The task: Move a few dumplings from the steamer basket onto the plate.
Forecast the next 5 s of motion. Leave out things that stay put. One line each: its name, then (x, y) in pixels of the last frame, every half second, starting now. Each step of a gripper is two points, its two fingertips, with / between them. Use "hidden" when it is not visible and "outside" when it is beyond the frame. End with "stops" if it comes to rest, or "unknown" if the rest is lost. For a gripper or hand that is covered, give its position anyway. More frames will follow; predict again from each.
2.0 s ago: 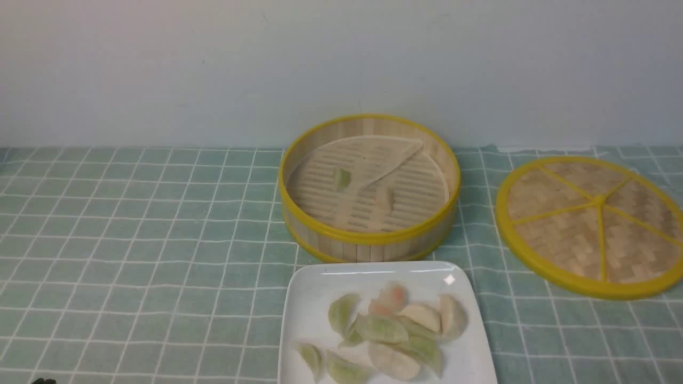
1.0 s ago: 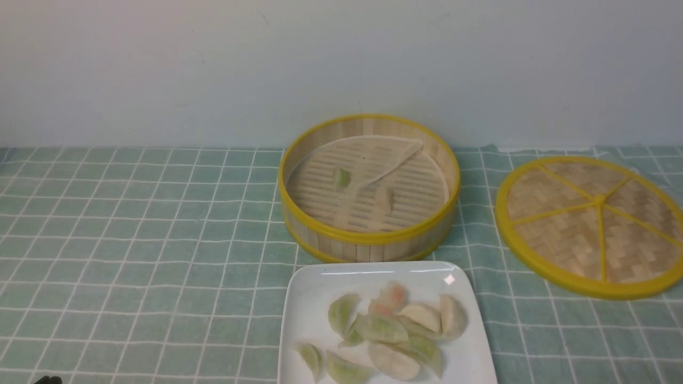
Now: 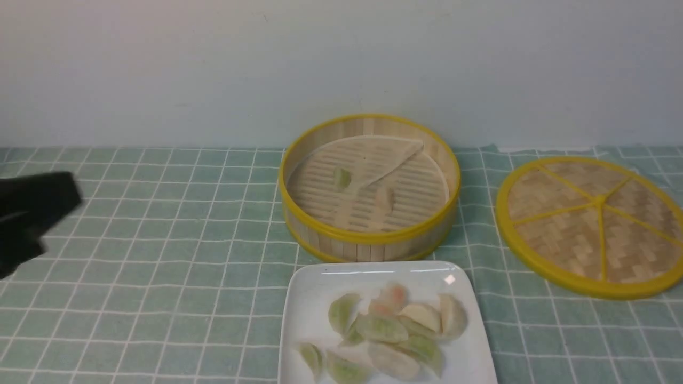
green dumpling: (341, 179) (341, 179) (341, 179) hidden hidden hidden hidden hidden (324, 347) stops
pale pink dumpling: (384, 198) (384, 198) (384, 198) (384, 198) (384, 198) (384, 198) (384, 198) (384, 198) hidden hidden (396, 178)
robot's left gripper: (62, 189)/(62, 189) (244, 208)/(244, 208) (320, 163)/(322, 163) (325, 170)/(352, 181) (327, 166)/(334, 170) (305, 119)/(314, 123) (326, 352)/(334, 359) (327, 314)/(352, 331) (187, 253)/(187, 253) (70, 296)/(70, 296) (30, 297)/(30, 297)
robot's right gripper: outside outside outside outside outside outside outside (611, 188)/(611, 188) (443, 157)/(451, 153) (368, 197)/(397, 184) (393, 185)/(405, 179)

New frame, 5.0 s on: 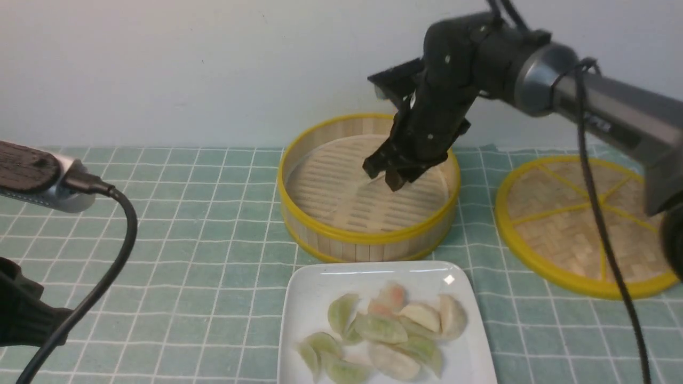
pale pink dumpling: (396, 178) hidden (447, 335) stops
robot's left gripper: (30, 297)/(30, 297) (27, 296)/(27, 296) (42, 287)/(42, 287) (52, 280)/(52, 280) (74, 244)/(74, 244) (46, 220)/(46, 220) outside outside (32, 382)/(32, 382) outside outside
robot's right gripper: (393, 185)/(405, 179) (442, 254)/(456, 248) (438, 329)/(457, 320) (463, 278)/(477, 271) outside outside stops

